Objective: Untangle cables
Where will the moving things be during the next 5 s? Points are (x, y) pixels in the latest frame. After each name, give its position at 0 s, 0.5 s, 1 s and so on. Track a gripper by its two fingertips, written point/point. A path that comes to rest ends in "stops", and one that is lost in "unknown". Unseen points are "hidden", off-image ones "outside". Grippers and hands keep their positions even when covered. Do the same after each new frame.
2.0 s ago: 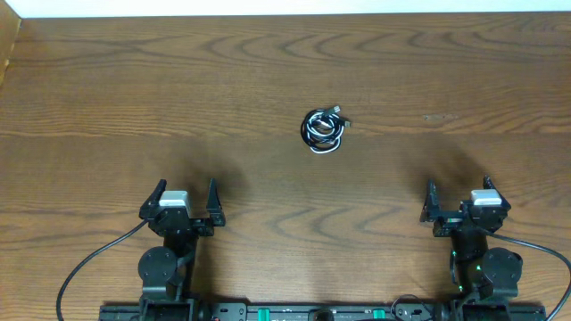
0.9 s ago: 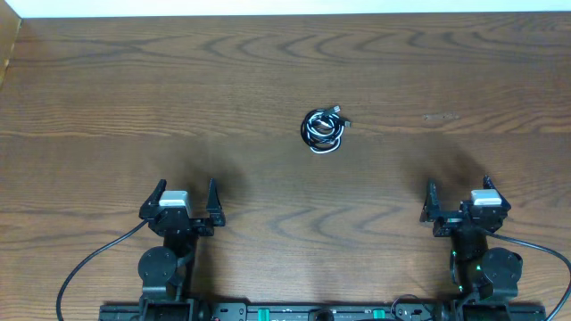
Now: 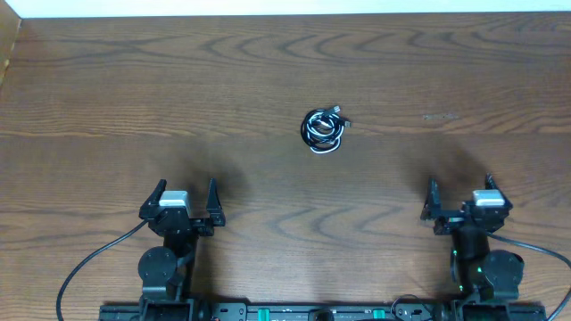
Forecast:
white cable: (325, 132) (325, 132) (325, 132) (325, 132) (325, 132) (325, 132) (325, 132) (325, 132) (320, 138) (311, 143) (309, 143)
long black cable: (322, 128) (322, 128) (322, 128) (322, 128) (322, 128) (322, 128) (322, 128) (322, 128) (317, 135) (308, 142) (305, 144)
short black cable: (321, 129) (321, 129) (321, 129) (321, 129) (321, 129) (321, 129) (321, 129) (321, 129) (317, 136) (309, 142) (307, 143)
robot's left gripper: (166, 182)/(213, 181) (173, 179)/(218, 181) (162, 154)/(216, 163) (207, 149)/(248, 148) (221, 146)/(256, 132) (255, 159)/(291, 148) (245, 152)/(284, 140) (244, 154)/(282, 141) (248, 155)/(286, 142) (252, 154)/(289, 137) (260, 153)/(295, 133)
robot's right gripper: (430, 178)/(483, 176) (414, 186)/(461, 164) (429, 182)/(483, 153) (380, 129)/(397, 103) (343, 132)/(369, 136) (319, 126)/(345, 131) (324, 126)/(343, 132) (329, 131)/(339, 134) (332, 135)/(335, 135) (319, 127)/(319, 127) (326, 113)/(333, 114)

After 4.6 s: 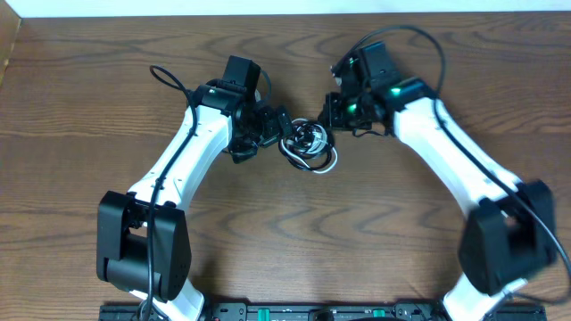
white cable: (309, 144) (309, 143) (309, 141) (310, 140) (309, 140) (308, 140) (313, 142) (326, 151) (326, 152) (321, 148) (313, 142)
long black cable: (306, 144) (305, 144) (305, 144) (304, 144) (304, 144) (304, 144) (307, 145) (318, 150) (318, 147) (312, 148) (302, 154)
short black cable: (308, 143) (307, 143) (306, 143) (306, 143) (306, 143) (306, 143) (312, 143) (328, 144) (329, 142) (323, 143) (315, 144)
robot's left gripper: (256, 151)/(292, 133) (259, 153)/(294, 133) (257, 153)/(292, 134) (254, 152)/(290, 133) (253, 152)/(288, 133) (252, 152)/(288, 133) (252, 152)/(288, 133) (267, 157)/(304, 141) (260, 158)/(298, 142) stops
robot's right gripper: (319, 119)/(319, 119) (343, 114)/(353, 115) (331, 132)/(340, 133) (334, 127)/(345, 129) (321, 131)/(329, 131) (324, 133)/(331, 133) (323, 135)/(323, 135) (306, 115)/(306, 115) (354, 128)/(370, 132) (347, 139)/(347, 139) (309, 75)/(309, 75)

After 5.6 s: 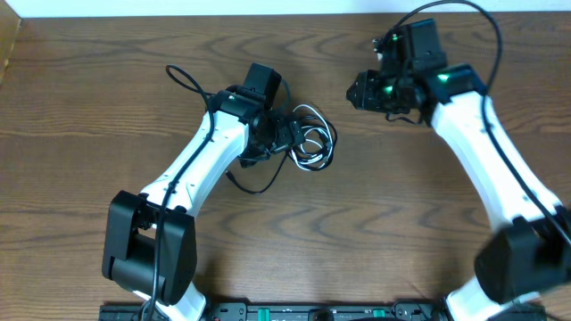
white cable: (311, 141) (311, 141) (308, 146) (303, 158) (301, 169) (300, 171) (301, 164) (302, 152) stops
long black cable: (299, 153) (299, 153) (299, 157) (297, 163) (304, 178) (306, 182) (306, 179) (306, 174) stops
short black cable: (313, 144) (313, 145) (313, 148) (310, 152) (308, 160) stops
robot's left gripper: (261, 156)/(299, 140) (261, 156)/(299, 140) (264, 160)/(301, 142) (248, 136)/(281, 111) (260, 144)/(287, 109) (274, 139)/(288, 122) (242, 155)/(267, 129) (241, 161)/(270, 137) (255, 168)/(283, 155) (271, 148)/(297, 132) (266, 149)/(280, 121)
robot's right gripper: (348, 95)/(365, 98) (317, 120)/(320, 120) (302, 116)/(302, 116) (289, 127)/(289, 127) (286, 144)/(286, 144) (281, 147)/(281, 147) (292, 125)/(292, 125) (301, 115)/(301, 115) (318, 111)/(318, 111) stops

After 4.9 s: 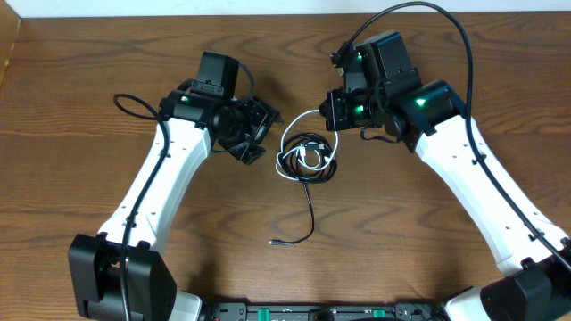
white cable: (306, 150) (304, 151) (302, 153) (280, 168) (276, 165) stops
robot's left gripper: (264, 149)/(281, 121) (275, 152)/(284, 123) (282, 150)/(288, 120) (272, 145)/(276, 115) (264, 157)/(270, 128) (234, 159)/(253, 136) (230, 159)/(254, 141) (227, 156)/(253, 141) (229, 159)/(254, 145) (230, 155)/(255, 141) (222, 156)/(247, 142)
robot's right gripper: (321, 109)/(321, 109) (314, 110)/(314, 110) (302, 113)/(302, 113) (298, 117)/(298, 117) (296, 118)/(303, 115) (295, 113)/(335, 106) (291, 120)/(329, 115) (312, 113)/(351, 112) (308, 125)/(326, 123) (297, 118)/(319, 115) (288, 156)/(306, 154)

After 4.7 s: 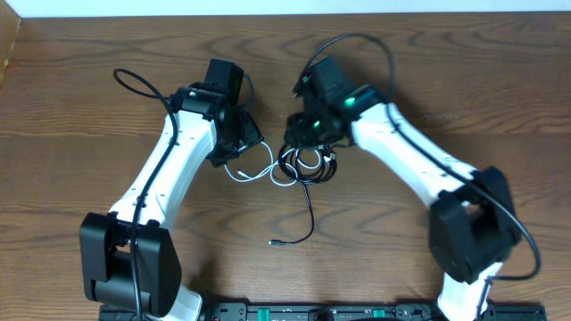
white cable: (276, 165) (276, 165) (276, 163) (263, 160) (260, 155) (289, 150) (323, 150) (346, 152) (341, 150) (339, 146) (360, 144)
long black cable: (306, 174) (306, 174) (306, 174) (290, 148) (287, 120) (330, 88) (358, 73) (360, 71) (368, 57) (388, 50) (460, 70)
short black cable: (308, 158) (308, 158) (309, 158) (283, 152) (269, 146) (297, 143) (329, 150) (348, 159) (342, 158) (340, 158) (351, 156)
robot's left gripper: (228, 155)/(253, 141) (216, 160)/(245, 143) (215, 162)/(244, 145) (224, 157)/(253, 140) stops
robot's right gripper: (285, 141)/(303, 138) (285, 160)/(302, 158) (294, 167)/(294, 167) (274, 125)/(274, 125) (269, 93)/(269, 93) outside outside outside outside outside outside

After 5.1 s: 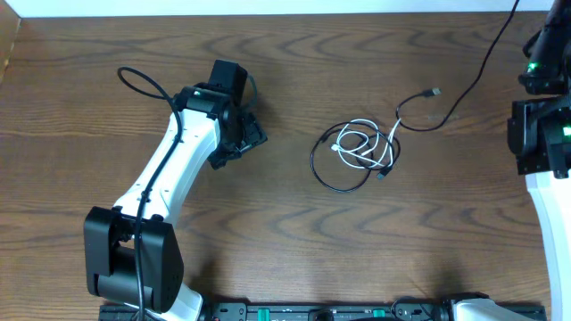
long black cable: (477, 76) (479, 105) (480, 135) (455, 141) (448, 142) (447, 142) (446, 143) (445, 144) (443, 145) stops
robot's right gripper: outside outside outside (476, 74)/(525, 87) (411, 134)/(448, 150) (431, 126)/(449, 146) (413, 138)/(424, 152) (421, 147)/(430, 158) (415, 152)/(420, 157) (415, 155)/(426, 166) (396, 137)/(432, 158)

